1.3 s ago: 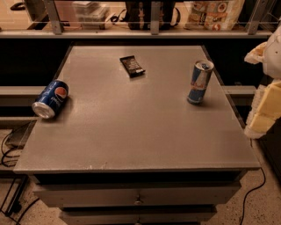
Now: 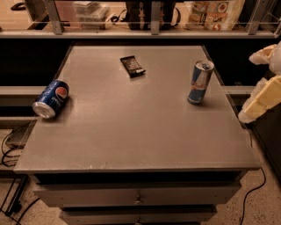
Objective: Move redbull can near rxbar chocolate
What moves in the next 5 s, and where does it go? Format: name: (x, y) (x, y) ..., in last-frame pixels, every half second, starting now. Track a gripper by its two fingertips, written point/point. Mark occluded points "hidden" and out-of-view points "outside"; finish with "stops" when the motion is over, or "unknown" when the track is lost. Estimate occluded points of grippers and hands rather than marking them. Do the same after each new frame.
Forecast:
Red Bull can: (200, 82) (200, 82) (200, 82) (200, 83) (200, 84) (201, 85) (192, 77) (179, 64) (165, 53) (156, 49) (151, 47)
robot gripper: (242, 118)/(251, 59) (225, 109)/(235, 59) (210, 102)/(223, 58) (200, 96)/(214, 59) (195, 89)/(208, 62) (190, 83)/(202, 66) (180, 72)/(192, 59) (168, 59)/(179, 47) (154, 47)/(165, 36) (144, 42)/(155, 32) (140, 40)/(151, 31)

